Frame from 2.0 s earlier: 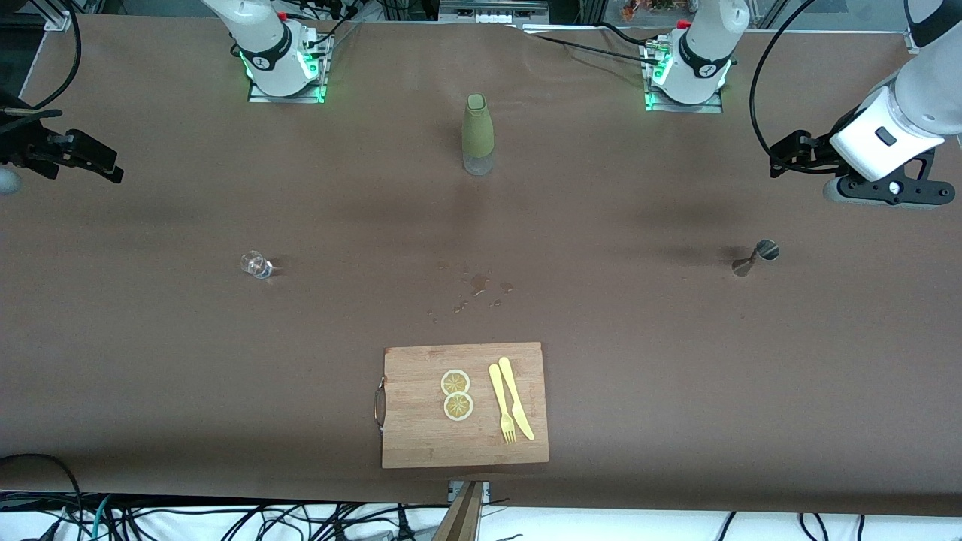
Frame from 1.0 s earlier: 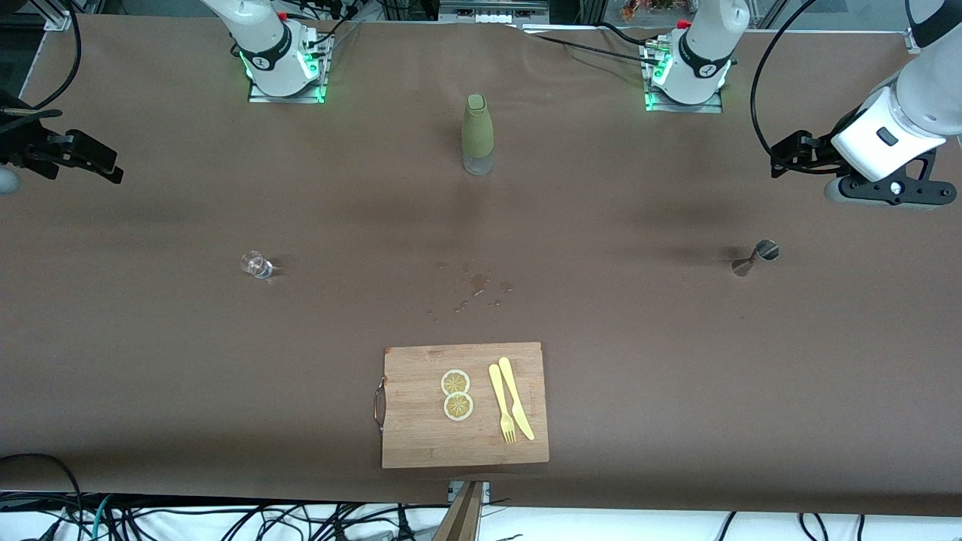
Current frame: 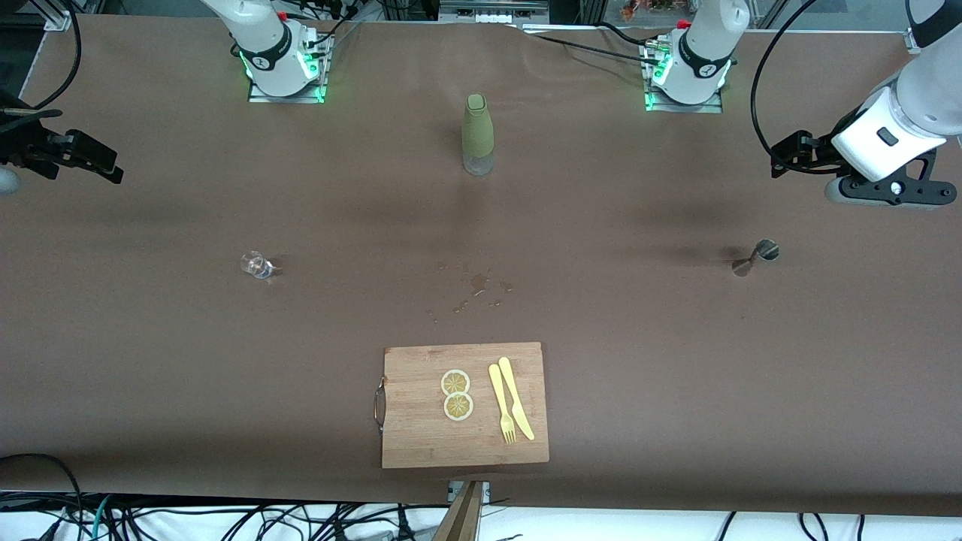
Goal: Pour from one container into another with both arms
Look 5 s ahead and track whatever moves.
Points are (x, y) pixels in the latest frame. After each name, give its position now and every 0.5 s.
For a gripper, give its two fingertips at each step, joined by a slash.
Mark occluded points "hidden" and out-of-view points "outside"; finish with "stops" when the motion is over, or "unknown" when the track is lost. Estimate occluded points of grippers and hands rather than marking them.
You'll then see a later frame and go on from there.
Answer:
robot's left gripper: (776, 172)/(835, 177) (776, 172)/(835, 177) (776, 172)/(835, 177) (776, 172)/(835, 177) (787, 174)/(847, 177) (788, 175)/(847, 178) (792, 176)/(852, 179) (854, 177)/(909, 192) (895, 180)/(937, 206) (893, 203)/(919, 236) (860, 220)/(876, 258)
robot's right gripper: (57, 174)/(117, 178) (57, 174)/(117, 178) (58, 174)/(118, 178) (58, 174)/(118, 178) (62, 176)/(121, 179) (93, 210)/(145, 191) (138, 247)/(162, 207) (184, 275)/(189, 233) (216, 292)/(217, 251) (231, 299)/(233, 259) (245, 294)/(245, 255)

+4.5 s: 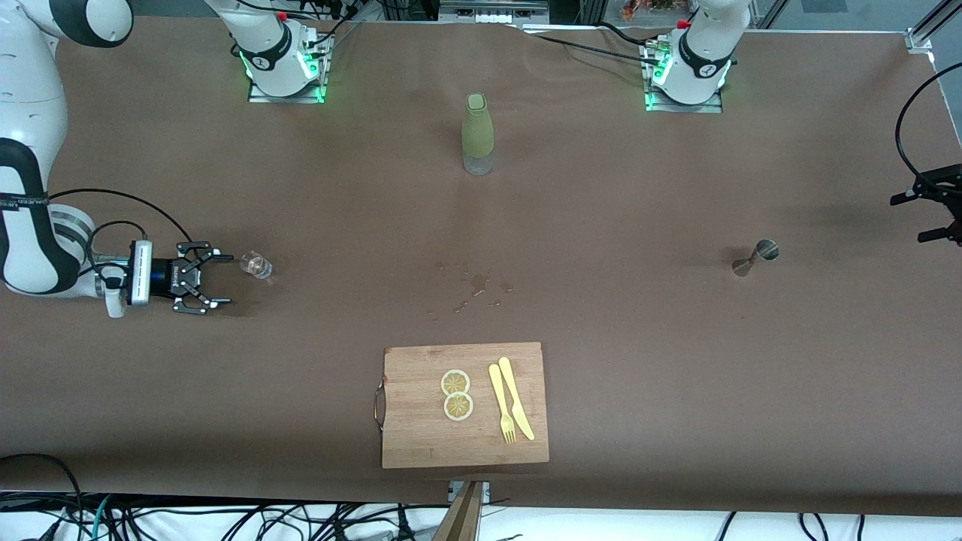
metal jigger: (755, 258) (755, 258) (755, 258) (755, 258) (755, 258) (755, 258) (755, 258) (755, 257) (751, 252) (746, 246) (734, 253)
robot's left gripper: (893, 203)/(919, 237) (859, 220)/(875, 258) (827, 229)/(837, 269) (803, 237)/(813, 277) (776, 243)/(783, 281) (758, 234)/(764, 272) (743, 235)/(749, 273) (734, 233)/(740, 270) (728, 246)/(730, 258) (726, 249)/(727, 253) (713, 255)/(714, 259)
robot's right gripper: (232, 299)/(233, 259) (245, 294)/(245, 255) (246, 289)/(245, 250) (248, 290)/(246, 251) (245, 291)/(244, 252) (245, 287)/(243, 248) (250, 283)/(248, 244) (253, 281)/(251, 246) (259, 273)/(257, 253) (259, 274)/(258, 254) (267, 280)/(265, 260)

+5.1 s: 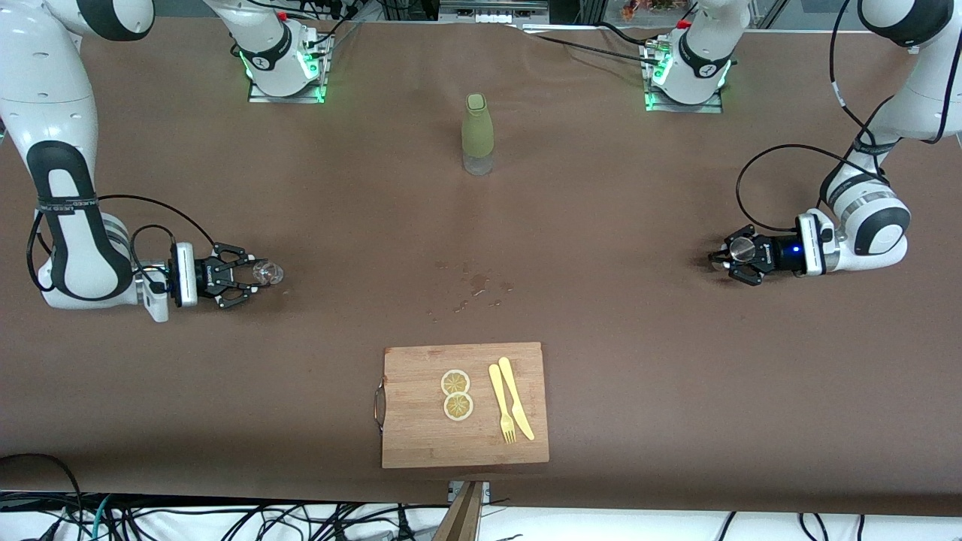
small clear glass: (269, 274) (285, 280) (333, 275) (385, 265) (414, 258) (435, 250) (457, 240) (477, 241) (486, 246) (487, 250) hidden
metal jigger: (731, 255) (698, 258) (642, 258) (594, 260) (560, 262) (529, 262) (508, 262) (496, 262) stops
robot's left gripper: (709, 257)/(709, 261) (675, 259)/(676, 263) (622, 261)/(623, 265) (571, 265)/(572, 269) (543, 271)/(544, 275) (511, 272)/(512, 276) (491, 272)/(492, 275) (479, 271)/(481, 274) (475, 271)/(477, 275) stops
robot's right gripper: (269, 283)/(267, 263) (285, 291)/(284, 269) (324, 289)/(324, 266) (382, 275)/(386, 252) (404, 269)/(410, 245) (421, 262)/(428, 239) (437, 252)/(443, 230) (449, 251)/(456, 229) (448, 247)/(456, 226) (447, 250)/(455, 229) (452, 257)/(461, 236)

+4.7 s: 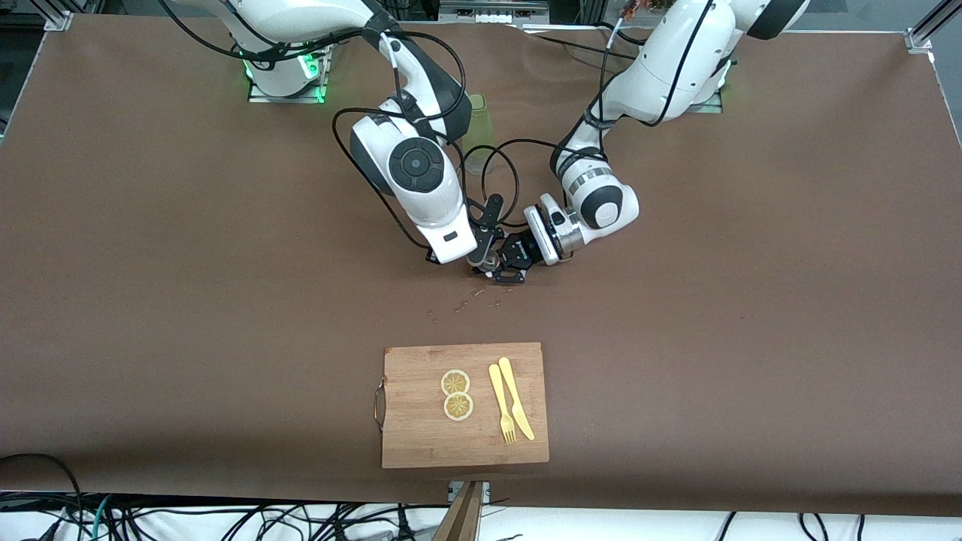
small clear glass: (487, 251) hidden hidden hidden hidden hidden hidden hidden hidden (454, 261) (397, 280)
metal jigger: (490, 264) (489, 264) (489, 264) (489, 264) (489, 264) (489, 264) (489, 264) (489, 265) (490, 271) (499, 282) (533, 296)
robot's left gripper: (472, 273)/(474, 276) (470, 273)/(472, 276) (468, 273)/(470, 277) (468, 273)/(470, 276) (468, 273)/(470, 277) (468, 273)/(470, 276) (468, 273)/(470, 277) (469, 274)/(471, 277) (470, 277)/(472, 280) (482, 291)/(484, 295) (517, 309)/(519, 313)
robot's right gripper: (449, 252)/(457, 231) (454, 258)/(463, 238) (459, 257)/(467, 236) (452, 257)/(460, 237) (453, 259)/(461, 238) (455, 259)/(463, 238) (456, 260)/(462, 240) (456, 261)/(462, 241) (454, 264)/(463, 243) (439, 273)/(449, 252) (390, 289)/(400, 266)

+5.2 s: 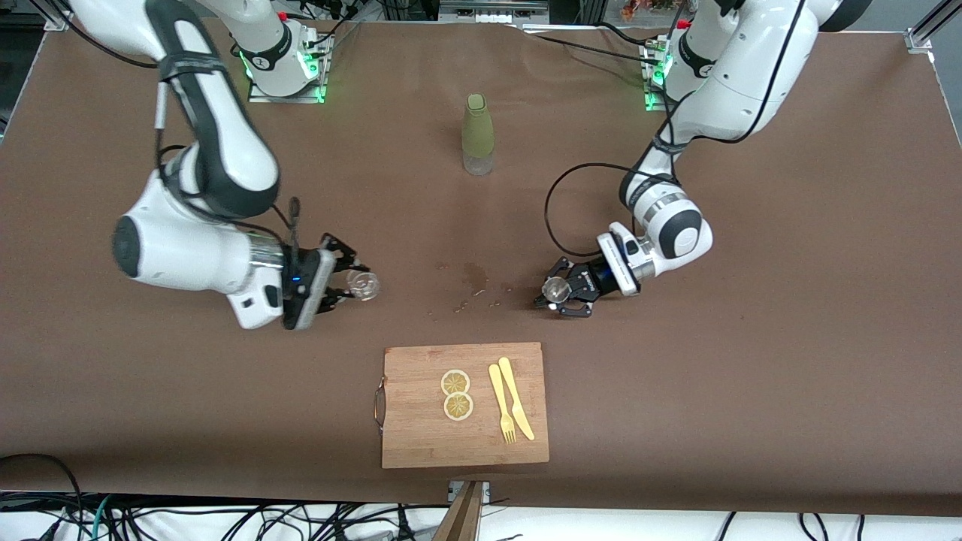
small clear glass: (364, 284) (291, 285) (251, 277) stops
metal jigger: (552, 295) (603, 276) (665, 261) (714, 245) (736, 238) (740, 239) (745, 241) stops
robot's left gripper: (533, 305)/(535, 308) (582, 285)/(584, 289) (642, 269)/(643, 273) (690, 250)/(691, 254) (715, 242)/(716, 246) (726, 243)/(727, 247) (726, 245)/(727, 249) (726, 245)/(727, 248) (728, 236)/(732, 256) (731, 227)/(740, 264) (758, 224)/(765, 261)
robot's right gripper: (359, 293)/(368, 270) (288, 298)/(294, 274) (247, 287)/(251, 265) (248, 287)/(251, 266) (244, 289)/(247, 269) (231, 298)/(238, 260) (164, 290)/(178, 249) (133, 261)/(167, 224) (161, 229)/(213, 212) (141, 185)/(196, 181) (70, 161)/(132, 163)

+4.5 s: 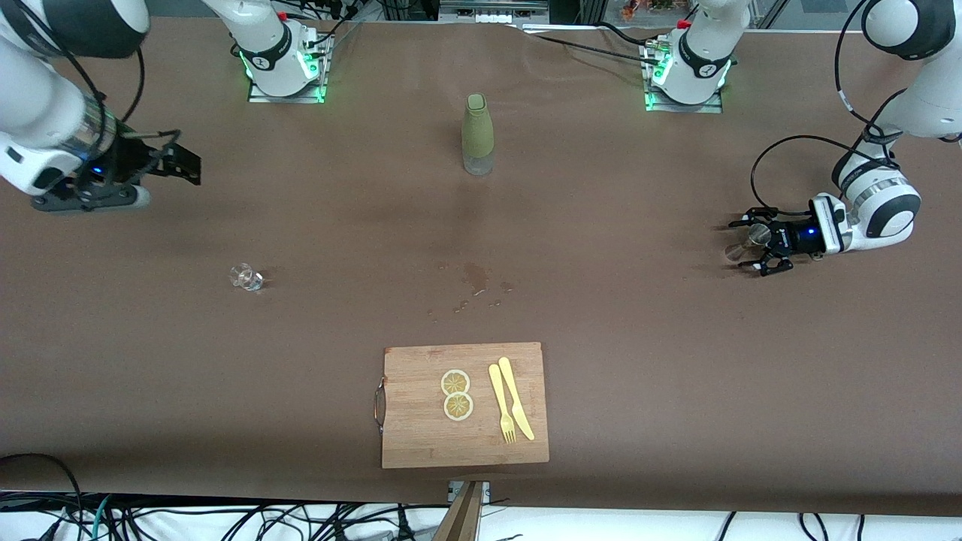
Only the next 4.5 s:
robot's left gripper: (731, 227)/(740, 264) (759, 224)/(766, 261) (808, 228)/(810, 268) (829, 228)/(827, 272) (845, 209)/(845, 258) (821, 186)/(828, 238) (782, 170)/(802, 217) (775, 160)/(817, 190) (759, 166)/(813, 180) (779, 178)/(834, 182)
robot's right gripper: (140, 185)/(196, 181) (70, 161)/(132, 163) (61, 168)/(123, 171) (62, 173)/(124, 175) (70, 179)/(133, 180) stops

